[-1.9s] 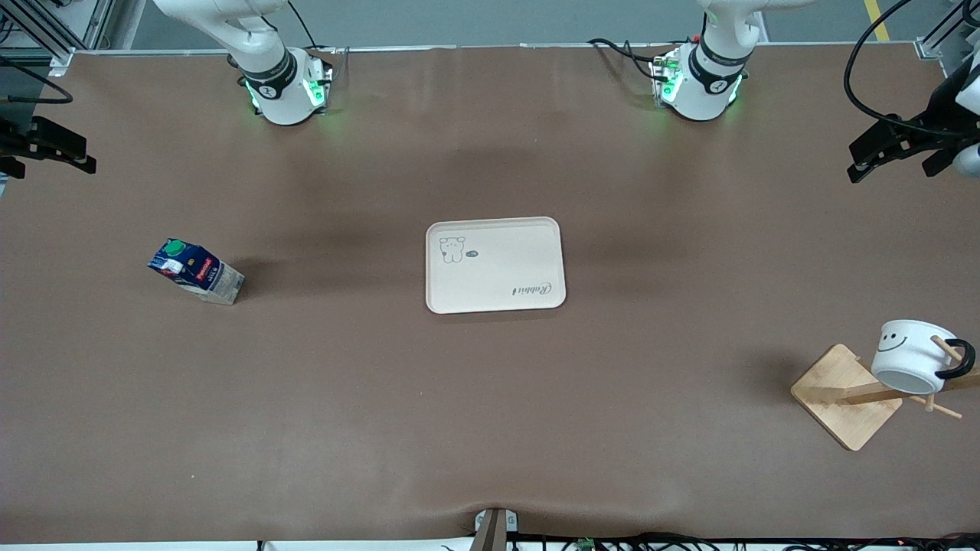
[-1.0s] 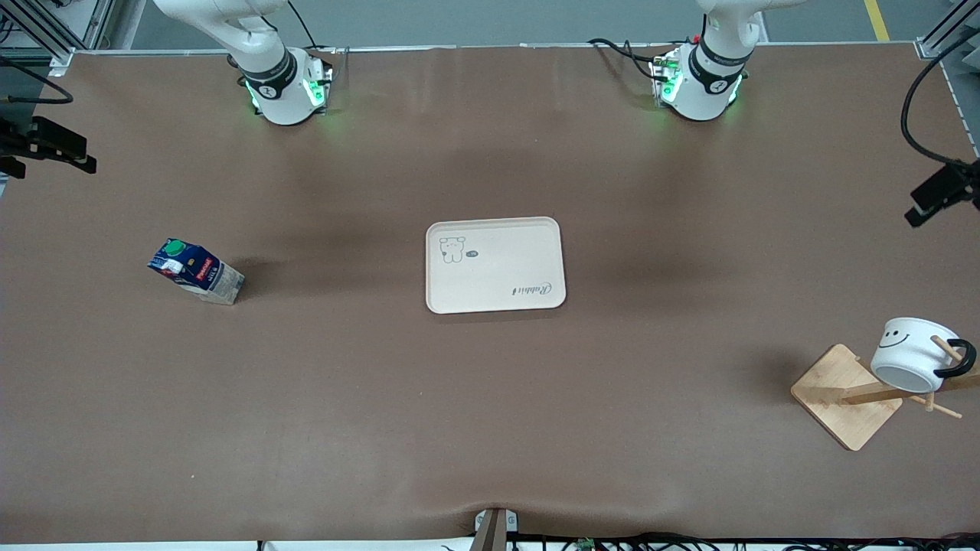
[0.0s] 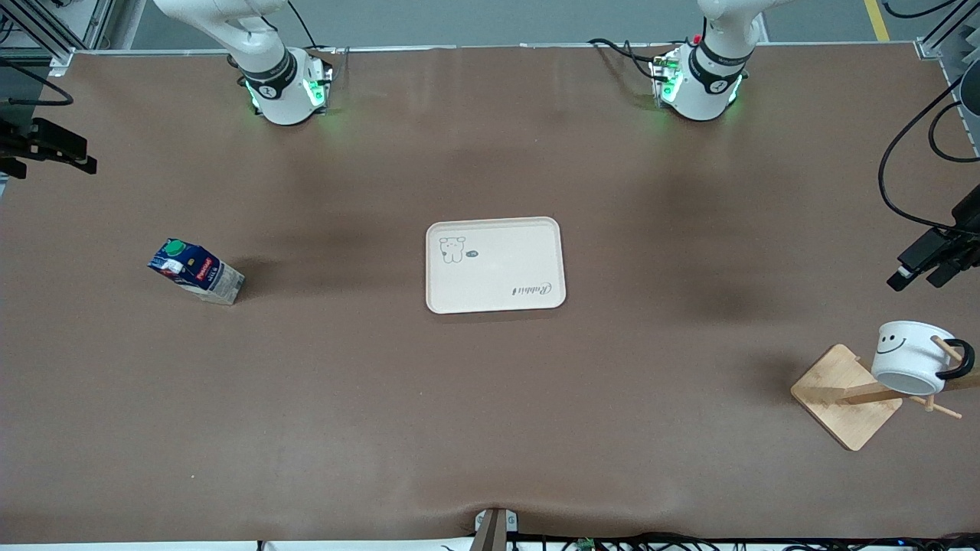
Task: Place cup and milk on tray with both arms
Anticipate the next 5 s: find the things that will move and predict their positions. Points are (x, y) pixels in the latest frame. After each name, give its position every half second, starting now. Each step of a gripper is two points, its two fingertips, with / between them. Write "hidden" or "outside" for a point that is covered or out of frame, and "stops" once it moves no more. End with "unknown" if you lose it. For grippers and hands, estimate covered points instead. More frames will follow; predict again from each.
white smiley mug: (917, 357) (917, 357) (917, 357) (916, 355) (915, 353) (914, 350) (888, 339) (859, 326) (782, 300) (652, 262) (570, 230)
robot's left gripper: (896, 288)/(932, 284) (899, 307)/(927, 308) (908, 330)/(935, 333) (907, 343)/(924, 345) (908, 348)/(910, 348) (899, 342)/(902, 342) (875, 327)/(878, 328) (839, 319)/(843, 319) (763, 289)/(767, 288) (640, 249)/(644, 249) (557, 217)/(562, 217)

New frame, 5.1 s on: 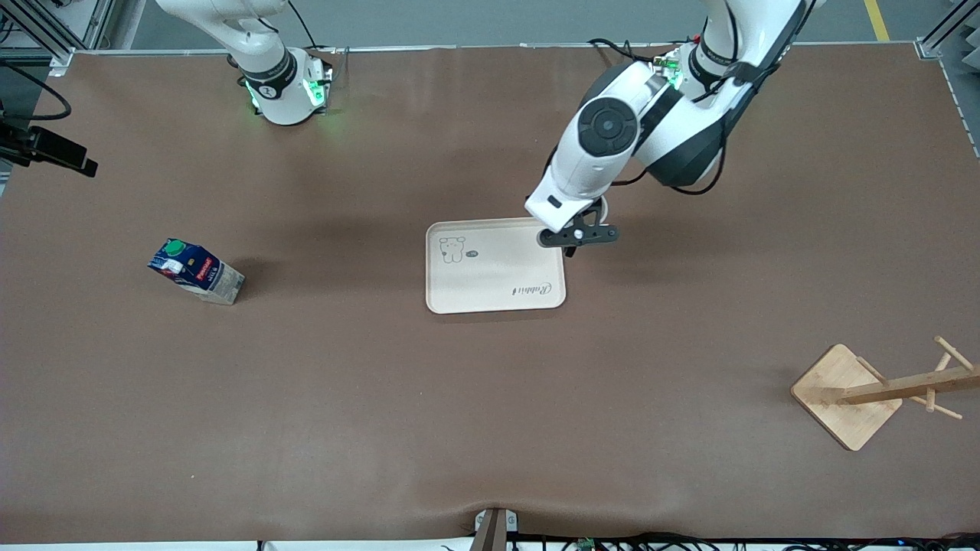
white smiley mug: (559, 225) (545, 231) (537, 241) (534, 245) hidden hidden hidden (536, 246) stops
blue and white milk carton: (198, 271) (198, 271) (198, 271) (198, 271) (198, 271) (198, 271) (198, 271) (198, 271) (213, 252) (276, 247) (372, 248)
robot's left gripper: (553, 216)/(557, 216) (523, 230)/(527, 229) (515, 235)/(518, 234) (514, 243)/(518, 241) (509, 249)/(524, 244) (490, 274)/(530, 259) (558, 303)/(603, 285) (692, 331)/(743, 312) (795, 307)/(856, 288) (843, 248)/(914, 235) (875, 204)/(952, 192)
robot's right gripper: (32, 161)/(93, 170) (41, 169)/(101, 179) (55, 193)/(116, 203) (70, 227)/(129, 235) (75, 221)/(132, 230) (108, 246)/(157, 255) (151, 249)/(194, 258) (153, 261)/(194, 271) (170, 239)/(199, 245) (244, 236)/(271, 239) (357, 239)/(383, 241)

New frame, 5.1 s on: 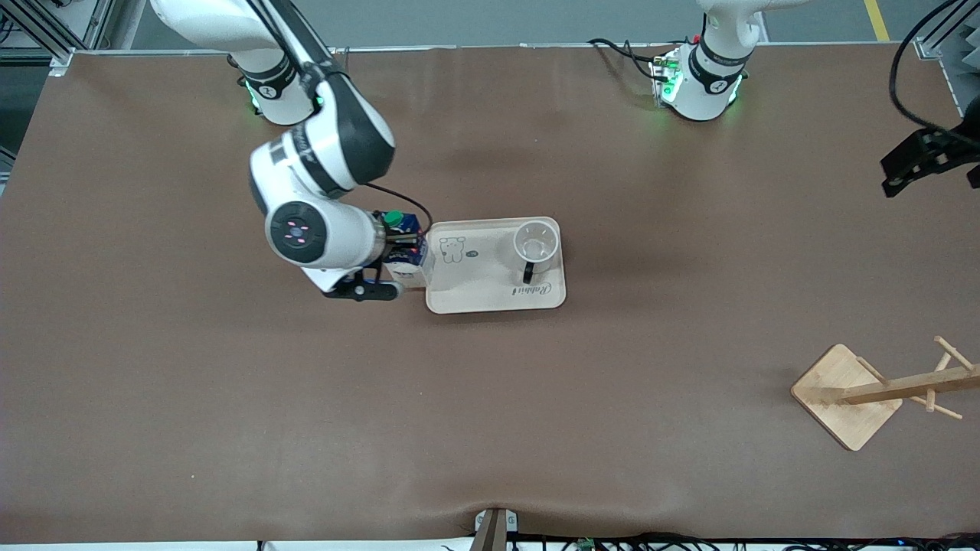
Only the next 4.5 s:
blue and white milk carton: (400, 248) (436, 256) (458, 251) stops
robot's left gripper: (887, 192)/(965, 183) (903, 167)/outside (894, 168)/(972, 160) (852, 165)/(926, 162) (823, 175)/(892, 173) (802, 156)/(870, 153) (804, 162)/(871, 158) (808, 166)/(875, 162) (820, 172)/(887, 167) (817, 174)/(884, 169)
robot's right gripper: (381, 240)/(408, 241) (415, 247)/(440, 250) (440, 242)/(466, 243) (425, 246)/(468, 250) (408, 246)/(454, 251) (336, 243)/(386, 254) (194, 237)/(245, 253) (131, 230)/(182, 237) (37, 195)/(97, 201) (38, 189)/(102, 193)

